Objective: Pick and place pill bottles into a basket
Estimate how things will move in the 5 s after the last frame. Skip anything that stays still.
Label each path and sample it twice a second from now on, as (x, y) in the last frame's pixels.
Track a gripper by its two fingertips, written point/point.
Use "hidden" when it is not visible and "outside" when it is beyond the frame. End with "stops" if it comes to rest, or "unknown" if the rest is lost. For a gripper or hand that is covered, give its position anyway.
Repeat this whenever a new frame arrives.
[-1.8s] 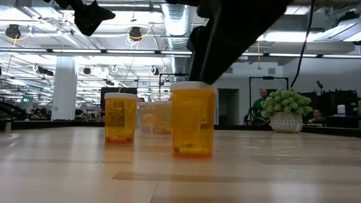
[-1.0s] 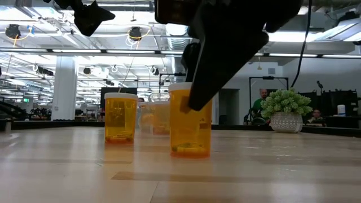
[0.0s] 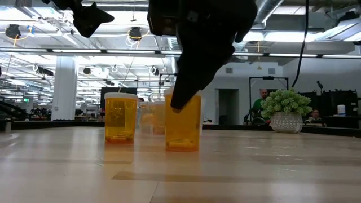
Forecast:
amber pill bottle with white cap: (183, 120) (182, 118) (266, 133) (328, 136) (317, 136) (297, 135) (286, 134) (289, 134) (283, 134) stops
robot's right gripper: (176, 107)/(176, 112) (171, 96)/(173, 102) (182, 101)/(182, 105) (247, 88)/(240, 92) (293, 50)/(315, 61) (267, 82)/(326, 96) (256, 110)/(313, 119) (251, 120)/(302, 125) (251, 129)/(298, 132) (246, 129)/(291, 132) (254, 154)/(303, 155)

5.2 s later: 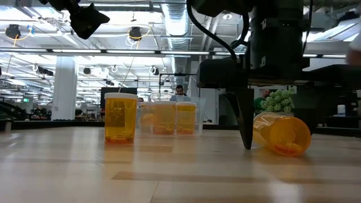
amber pill bottle with white cap: (280, 134) (282, 134) (284, 135) (269, 121) (243, 98) (217, 75) (192, 72) (166, 73) (161, 84) (160, 95) (159, 97)
robot's left gripper: (108, 19)/outside (108, 19)/outside (109, 20)/outside (109, 20)/outside (109, 20)/outside (111, 22)/outside (115, 26)/(110, 3) (118, 29)/(117, 10) stops
robot's right gripper: (254, 154)/(304, 155) (256, 156)/(305, 157) (264, 157)/(298, 157) (260, 149)/(291, 149) (239, 131)/(264, 131) (207, 87)/(223, 88) (171, 79)/(182, 81) (154, 75)/(164, 78) (155, 91)/(166, 94) (152, 97)/(162, 100) (151, 98)/(163, 100)

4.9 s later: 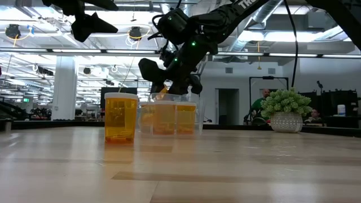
amber pill bottle with white cap: (159, 97) (159, 99) (154, 108) (147, 120) stops
robot's left gripper: (118, 30)/(118, 11) (118, 30)/(118, 10) (117, 30)/(117, 9) (117, 30)/(117, 9) (114, 29)/(110, 7) (112, 40)/(106, 20) (122, 50)/(105, 31) (128, 59)/(113, 45) (127, 82)/(106, 76) (132, 85)/(110, 78) (134, 85)/(111, 78)
robot's right gripper: (151, 97)/(162, 100) (151, 99)/(163, 102) (150, 102)/(164, 105) (151, 104)/(166, 107) (147, 77)/(158, 73) (194, 67)/(198, 61) (220, 47)/(230, 44) (240, 65)/(253, 63) (233, 60)/(247, 59) (235, 56)/(248, 56) (235, 56)/(248, 56)

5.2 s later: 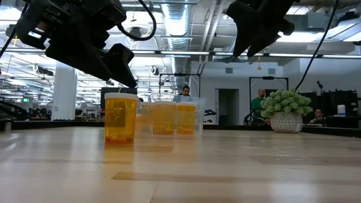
amber pill bottle with white cap: (120, 118) (120, 118) (120, 118) (120, 118) (120, 118) (120, 118) (121, 117) (121, 115) (122, 105) (143, 78) (157, 80)
robot's left gripper: (134, 86)/(110, 78) (139, 90)/(113, 84) (135, 97)/(108, 92) (136, 105)/(107, 102) (139, 111)/(111, 106) (135, 113)/(113, 107) (133, 112)/(115, 107) (133, 112)/(115, 107) (133, 100)/(116, 95) (151, 73)/(138, 70) (170, 56)/(162, 53)
robot's right gripper: (235, 57)/(248, 57) (235, 57)/(248, 57) (235, 57)/(247, 57) (235, 57)/(247, 57) (235, 57)/(247, 56) (235, 57)/(247, 57) (235, 57)/(247, 57) (235, 57)/(247, 57) (235, 57)/(247, 57) (235, 57)/(247, 56) (243, 59)/(255, 55)

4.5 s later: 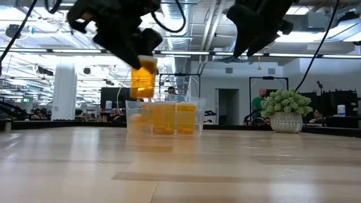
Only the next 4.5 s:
amber pill bottle with white cap: (143, 78) (157, 80) (171, 83) (176, 94) (175, 107) (175, 114) (174, 118) stops
robot's left gripper: (151, 73)/(138, 70) (170, 56)/(162, 53) (180, 64)/(177, 61) (179, 91)/(175, 90) (180, 97)/(175, 96) (178, 99)/(174, 98) (178, 39)/(177, 29) (145, 21)/(143, 6) (122, 42)/(119, 27) (113, 52)/(109, 39)
robot's right gripper: (235, 57)/(247, 56) (243, 59)/(255, 55) (254, 59)/(266, 52) (254, 63)/(264, 54) (253, 63)/(263, 55) (252, 63)/(263, 55) (238, 62)/(248, 55) (218, 57)/(227, 55) (212, 51)/(221, 50) (209, 36)/(218, 39)

